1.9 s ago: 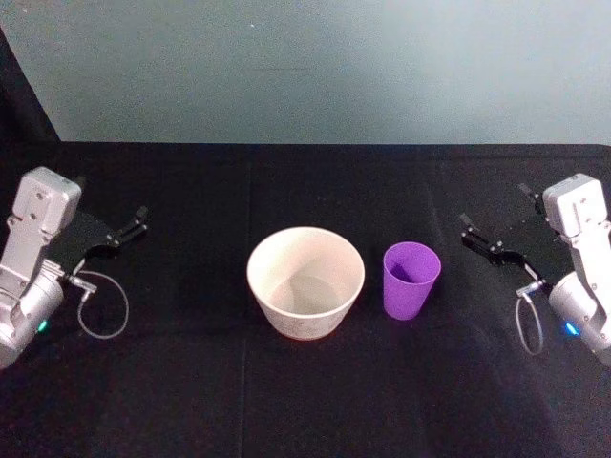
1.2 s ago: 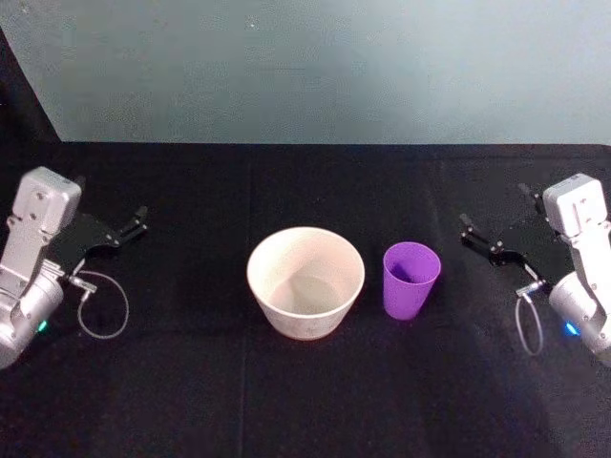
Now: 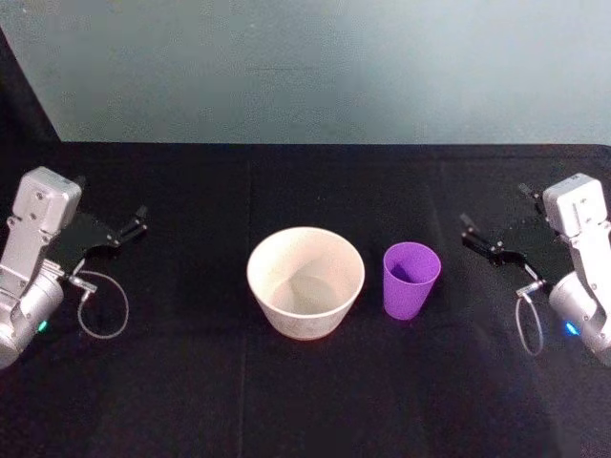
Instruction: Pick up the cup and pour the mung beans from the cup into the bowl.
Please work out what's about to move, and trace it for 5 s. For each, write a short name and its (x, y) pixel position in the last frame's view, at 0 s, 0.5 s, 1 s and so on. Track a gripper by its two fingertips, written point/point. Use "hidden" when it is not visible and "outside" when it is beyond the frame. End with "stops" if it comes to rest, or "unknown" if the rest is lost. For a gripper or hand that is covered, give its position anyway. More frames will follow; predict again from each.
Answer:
purple plastic cup: (410, 280) (410, 280) (410, 280) (410, 280) (410, 280) (410, 280) (410, 280) (409, 279) (410, 278) (417, 252) (421, 225)
robot's right gripper: (465, 222)/(519, 192) (465, 222)/(519, 192) (465, 222)/(519, 192) (468, 225)/(523, 196) (463, 277)/(514, 239) (424, 323)/(468, 279) (391, 300)/(435, 264) (379, 286)/(423, 255) (377, 284)/(418, 255) (387, 260)/(421, 235) (391, 215)/(428, 189)

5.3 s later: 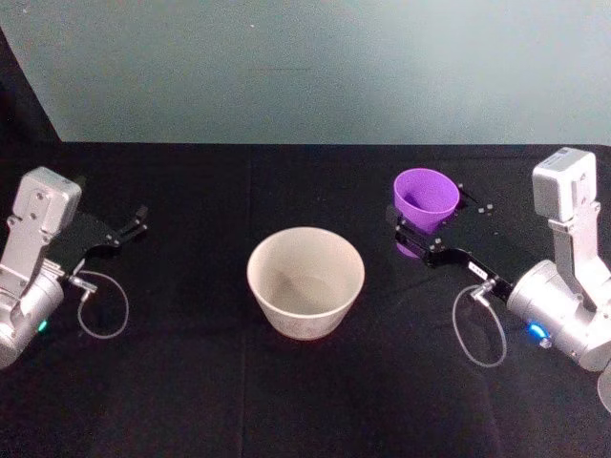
purple plastic cup: (423, 210) (423, 210) (423, 210) (423, 210) (423, 210) (423, 210) (423, 210) (418, 210) (411, 209) (403, 209) (388, 214)
robot's right gripper: (391, 215)/(429, 189) (391, 215)/(429, 189) (391, 215)/(429, 189) (391, 215)/(429, 189) (391, 215)/(429, 189) (391, 215)/(429, 189) (391, 215)/(429, 189) (391, 215)/(429, 189) (391, 215)/(429, 189) (383, 222)/(420, 190) (358, 233)/(387, 190)

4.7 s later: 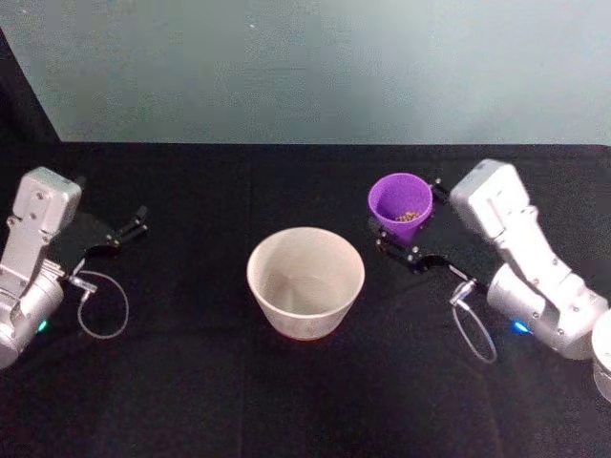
purple plastic cup: (400, 209) (380, 217) (360, 224) (346, 230) (341, 231) (337, 233) (334, 233) (333, 233) (331, 234) (329, 234) (333, 226)
green mung beans: (406, 220) hidden hidden hidden hidden (317, 254) (314, 261) (310, 271) (306, 284) (304, 291) (304, 294)
robot's right gripper: (374, 226)/(408, 188) (351, 238)/(374, 193) (338, 246)/(349, 199) (332, 252)/(331, 206) (330, 252)/(321, 208) (328, 253)/(314, 212) (327, 252)/(311, 212) (326, 254)/(308, 215) (328, 254)/(305, 219) (332, 249)/(301, 220) (327, 249)/(297, 220)

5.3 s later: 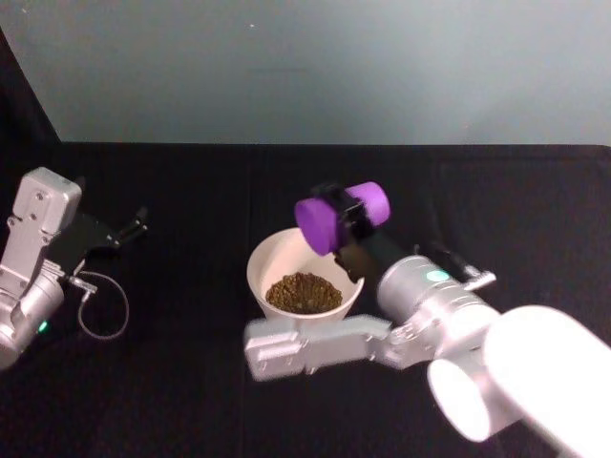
purple plastic cup: (341, 217) (389, 190) (421, 218) (415, 237) (409, 245) (409, 251) (406, 258) (405, 262) stops
robot's right gripper: (331, 232)/(323, 189) (371, 204)/(406, 164) (392, 226)/(430, 205) (383, 239)/(419, 218) (379, 247)/(413, 225) (379, 252)/(413, 231) (376, 256)/(417, 230) (381, 226)/(431, 197) (450, 182)/(507, 162) (474, 228)/(530, 210) (473, 232)/(528, 214)

